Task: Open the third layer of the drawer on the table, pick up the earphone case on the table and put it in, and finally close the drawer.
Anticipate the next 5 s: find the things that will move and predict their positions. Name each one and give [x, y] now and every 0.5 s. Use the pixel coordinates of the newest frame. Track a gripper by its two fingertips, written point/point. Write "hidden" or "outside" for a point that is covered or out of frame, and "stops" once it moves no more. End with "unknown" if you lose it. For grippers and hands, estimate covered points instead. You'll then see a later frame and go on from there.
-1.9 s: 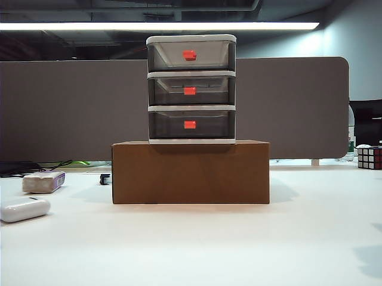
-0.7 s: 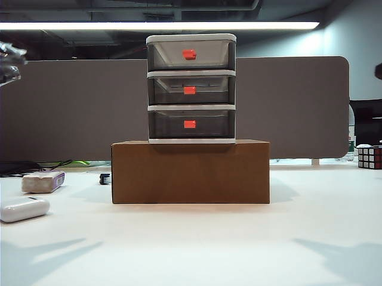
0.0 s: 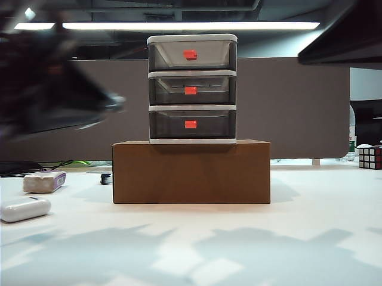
translucent third drawer with red handle: [192, 125] [192, 125] [192, 125] [192, 125] [192, 125] [190, 125] [191, 125] [191, 125] [191, 125] [197, 124] [203, 123]
three-tier plastic drawer cabinet: [192, 89] [192, 89] [192, 89] [192, 89] [192, 89] [190, 89] [191, 90] [191, 90] [191, 90] [196, 89] [200, 89]
robot's left gripper: [99, 113]/[117, 103] [194, 113]/[212, 106] [190, 126]/[211, 126] [178, 123]/[198, 123] [182, 125]/[201, 125] [179, 127]/[198, 126] [189, 126]/[192, 126] [189, 128]/[192, 127] [189, 128]/[193, 128] [198, 129]/[201, 129] [207, 143]/[210, 143]
robot's right gripper: [302, 63]/[302, 63] [280, 52]/[280, 52] [279, 73]/[279, 73] [277, 83]/[277, 83] [277, 80]/[277, 80] [277, 80]/[277, 80] [276, 79]/[276, 79] [226, 69]/[226, 69] [220, 85]/[220, 85] [225, 86]/[225, 86] [225, 86]/[225, 86]

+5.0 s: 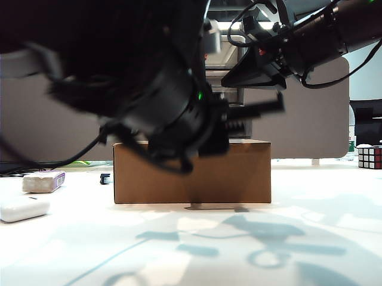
white earphone case: [24, 210] [24, 210] [24, 210] [24, 210] [24, 210] [24, 210] [24, 210] [27, 210] [33, 195] [61, 139] [125, 76]
robot's left gripper: [207, 144]/[210, 144] [200, 139]/[204, 138] [152, 95]/[155, 96] [59, 106]/[62, 106] [12, 141]/[22, 140] [4, 195]/[36, 200] [17, 210]/[50, 216] [35, 212]/[51, 214] [42, 210]/[57, 211] [56, 146]/[71, 144] [132, 65]/[146, 60]
robot's right gripper: [225, 86]/[225, 86] [225, 86]/[225, 86] [224, 92]/[224, 92] [223, 83]/[223, 83] [222, 84]/[222, 84] [224, 91]/[224, 91] [225, 96]/[225, 96] stops

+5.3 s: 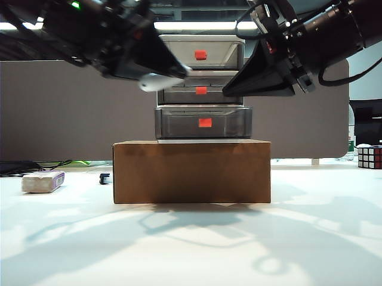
white earphone case: [162, 80] [177, 90] [183, 95] [187, 98] [187, 98] [188, 100] [194, 99] [195, 108] [196, 128] stops
robot's left gripper: [169, 79]/[183, 75] [186, 92]/[202, 90] [185, 95]/[201, 94] [192, 98]/[208, 96] [191, 99]/[208, 96] [189, 101]/[210, 98] [192, 86]/[217, 80] [199, 78]/[239, 62] [196, 88]/[234, 73] [206, 99]/[208, 98] [190, 126]/[191, 125]
robot's right gripper: [226, 95]/[226, 95] [225, 93]/[225, 93] [225, 92]/[225, 92] [225, 92]/[225, 92] [225, 92]/[225, 92] [225, 92]/[225, 92] [225, 92]/[225, 92] [225, 92]/[225, 92] [225, 90]/[225, 90] [225, 74]/[225, 74] [223, 65]/[223, 65]

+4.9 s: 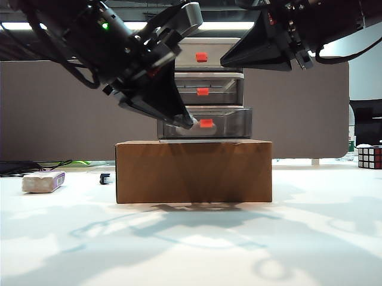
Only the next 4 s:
robot's left gripper: [188, 127]/[190, 127] [189, 126]/[191, 127] [186, 109]/[188, 109] [103, 55]/[104, 55] [19, 57]/[21, 56] [14, 93]/[16, 92] outside outside outside
robot's right gripper: [223, 65]/[223, 65] [224, 68]/[224, 68] [226, 67]/[226, 67] outside outside [380, 106]/[380, 106] outside outside outside

